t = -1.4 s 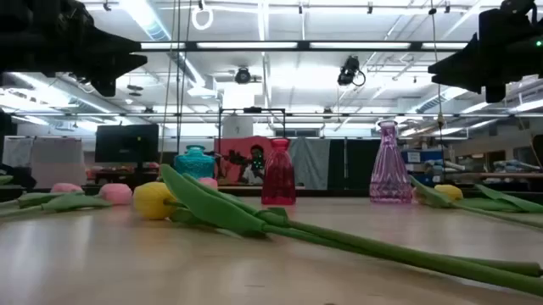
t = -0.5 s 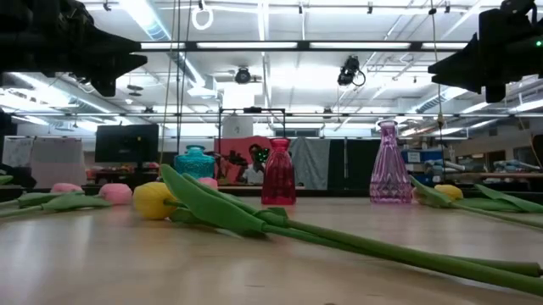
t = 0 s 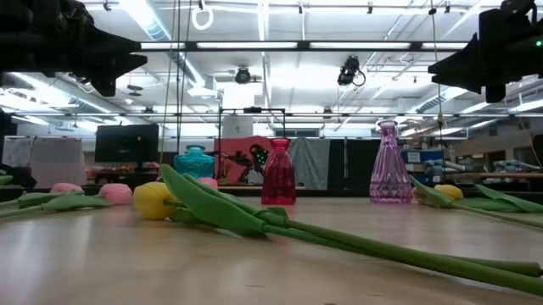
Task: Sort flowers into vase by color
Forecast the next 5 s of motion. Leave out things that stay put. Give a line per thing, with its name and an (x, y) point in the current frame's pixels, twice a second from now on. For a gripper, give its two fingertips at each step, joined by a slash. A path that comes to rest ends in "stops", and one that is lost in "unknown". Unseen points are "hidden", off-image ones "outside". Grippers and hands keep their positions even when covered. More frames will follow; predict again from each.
yellow tulip: (495, 201) (495, 201) (495, 201) (495, 201) (495, 201) (495, 201) (495, 201) (495, 201) (495, 201) (493, 192) (465, 147)
peach tulip: (458, 205) (458, 205) (458, 205) (458, 205) (458, 205) (458, 205) (458, 205) (458, 205) (458, 205) (437, 203) (417, 200)
robot's left gripper: (146, 61)/(140, 48) (146, 61)/(140, 48) (146, 55)/(140, 41) (137, 11)/outside (137, 12)/outside (176, 59)/(175, 46) (195, 60)/(195, 49) (194, 63)/(195, 54) stops
robot's right gripper: (428, 71)/(432, 79) (428, 71)/(432, 80) (428, 71)/(432, 80) (429, 65)/(434, 72) (435, 29)/(437, 43) (396, 51)/(399, 63) (451, 143)/(459, 146) outside outside outside (525, 135)/(525, 135)

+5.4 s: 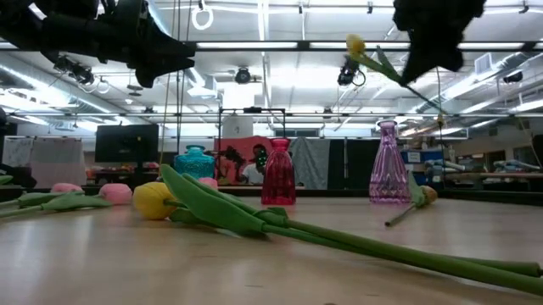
yellow tulip: (389, 70) (352, 52) (315, 33) (343, 33) (368, 39) (372, 58) (389, 75) stops
robot's left gripper: (194, 63)/(195, 54) (195, 62)/(195, 52) (195, 57)/(195, 46) (195, 56)/(194, 44) (196, 55)/(194, 44) (195, 55)/(194, 44) (195, 56)/(194, 45) (195, 59)/(194, 47) (194, 50)/(188, 36) (201, 49)/(197, 35) (206, 53)/(202, 40)
robot's right gripper: (399, 83)/(399, 83) (366, 40)/(366, 40) (315, 28)/(315, 29) (335, 24)/(335, 25) (369, 37)/(369, 38) (372, 65)/(373, 66) (399, 92)/(406, 99) (410, 73)/(417, 84) (399, 30)/(404, 55) (380, 36)/(385, 55) (355, 40)/(355, 67)

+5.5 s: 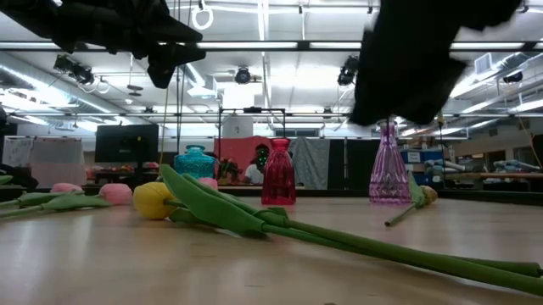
yellow tulip: (293, 227) (290, 224) (289, 219) (291, 212) (293, 208) (294, 208) (297, 208) (293, 95) (472, 26) (475, 26) (436, 38)
pink and cream tulip: (318, 230) (318, 225) (319, 219) (322, 212) (324, 208) stops
pink tulip: (301, 219) (301, 217) (300, 214) (297, 209) stops
robot's right gripper: (366, 78)/(356, 124) (332, 186)/(323, 220) (373, 232)/(373, 234) (343, 150)/(344, 151) (325, 194)/(323, 186) (338, 224)/(336, 214) (349, 227)/(349, 226) (339, 104)/(338, 104) outside outside (428, 39)/(429, 39)

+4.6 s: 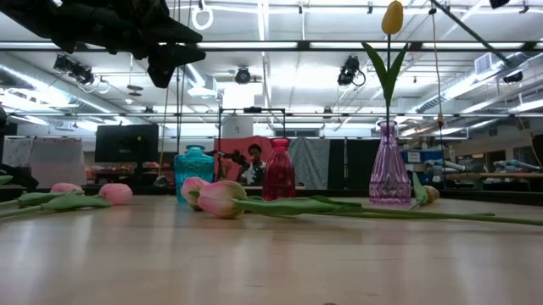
yellow tulip: (467, 30) (428, 41) (413, 30) (398, 30) (383, 44) (371, 57) (370, 61) (365, 70) (371, 83) (376, 89) (374, 90)
robot's left gripper: (205, 56)/(202, 40) (207, 48)/(203, 34) (208, 45)/(204, 33) (209, 41)/(204, 29) (209, 43)/(204, 31) (209, 45)/(205, 33) (209, 45)/(205, 34) (209, 45)/(205, 35) (208, 51)/(204, 41) (206, 59)/(202, 49) (209, 71)/(205, 60)
robot's right gripper: outside (426, 41)/(426, 42) outside (363, 15)/(363, 15) (366, 46)/(366, 47) (370, 47)/(370, 47) (369, 47)/(369, 47) (366, 69)/(366, 70) (375, 103)/(379, 109) (393, 102)/(400, 106) (425, 122)/(434, 127)

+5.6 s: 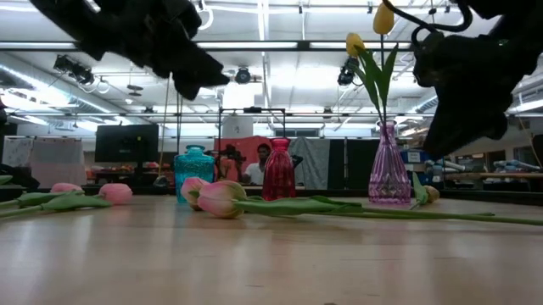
pink tulip: (295, 206) (295, 206) (306, 205) (292, 147) (280, 80) (281, 35) (285, 17) (283, 17) (274, 25) (260, 38) (260, 44)
robot's left gripper: (229, 80)/(223, 68) (230, 66)/(225, 55) (229, 54)/(224, 44) (216, 38)/(209, 25) (217, 42)/(208, 26) (250, 24)/(245, 6) outside outside outside (260, 33)/(260, 32) (263, 60)/(263, 60)
robot's right gripper: (425, 151)/(431, 159) (458, 190)/(455, 193) (499, 238)/(497, 238) (445, 173)/(445, 173) (380, 109)/(380, 109) (322, 58)/(322, 58) (316, 56)/(316, 56) (317, 56)/(317, 56) (316, 56)/(318, 58) (346, 43)/(352, 54) (361, 60)/(368, 69)

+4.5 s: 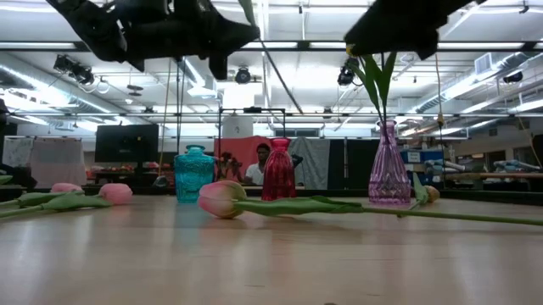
pink tulip: (260, 38) (260, 44) (261, 50) (261, 58) (260, 75) (258, 92) (258, 102) stops
peach tulip: (421, 197) (421, 197) (421, 197) (421, 197) (421, 197) (421, 197) (421, 197) (451, 199) (459, 200) stops
robot's left gripper: (260, 33)/(260, 32) (263, 60)/(263, 60) (264, 46)/(264, 46) (264, 64)/(264, 64) (273, 101)/(273, 98) (254, 97)/(253, 90) (246, 76)/(242, 65) stops
robot's right gripper: (346, 43)/(352, 54) (361, 60)/(368, 69) (361, 60)/(368, 69) (361, 59)/(368, 69) (367, 74)/(373, 83) (379, 149)/(382, 154) (402, 200)/(412, 196) (488, 212)/(493, 202) outside (483, 193)/(497, 191) (455, 207)/(471, 205)

